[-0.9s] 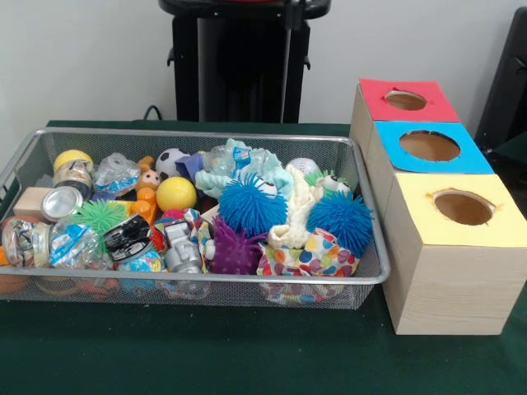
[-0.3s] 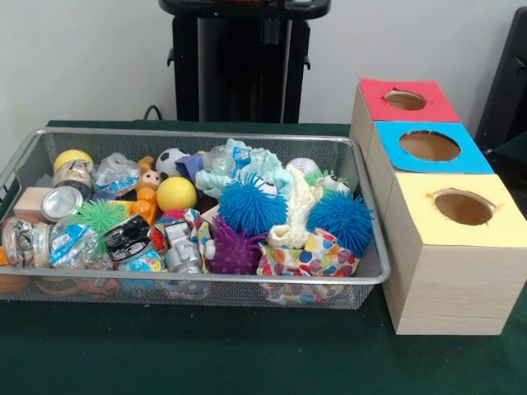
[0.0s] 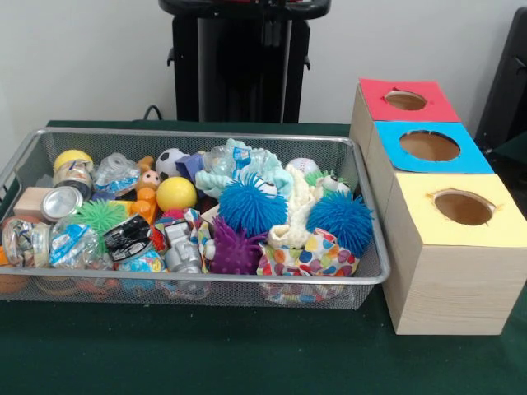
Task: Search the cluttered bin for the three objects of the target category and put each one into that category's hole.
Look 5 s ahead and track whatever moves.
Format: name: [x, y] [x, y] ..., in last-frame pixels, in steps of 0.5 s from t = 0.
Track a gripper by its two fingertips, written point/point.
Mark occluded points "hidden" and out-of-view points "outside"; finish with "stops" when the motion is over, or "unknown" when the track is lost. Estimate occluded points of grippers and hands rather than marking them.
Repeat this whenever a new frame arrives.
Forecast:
gripper: [269, 46]/[269, 46] [275, 53]/[269, 54] [281, 57]/[257, 58] [275, 65]/[252, 67] [277, 74]/[257, 77] [288, 72]/[270, 77] [290, 86]/[272, 91] [278, 103]/[259, 107] [273, 107]/[255, 112] [267, 113]/[249, 118] [261, 115]/[242, 120]

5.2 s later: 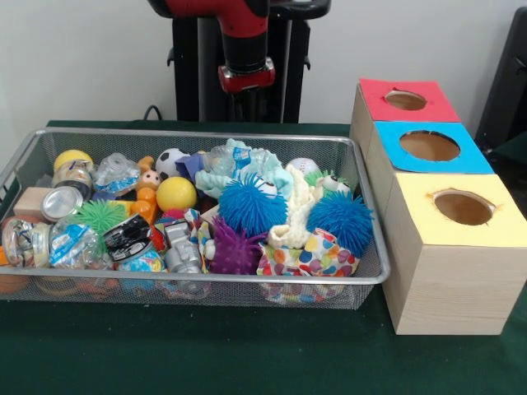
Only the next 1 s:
gripper: [259, 114]/[240, 118] [252, 125]/[233, 129] [247, 132]/[228, 136]

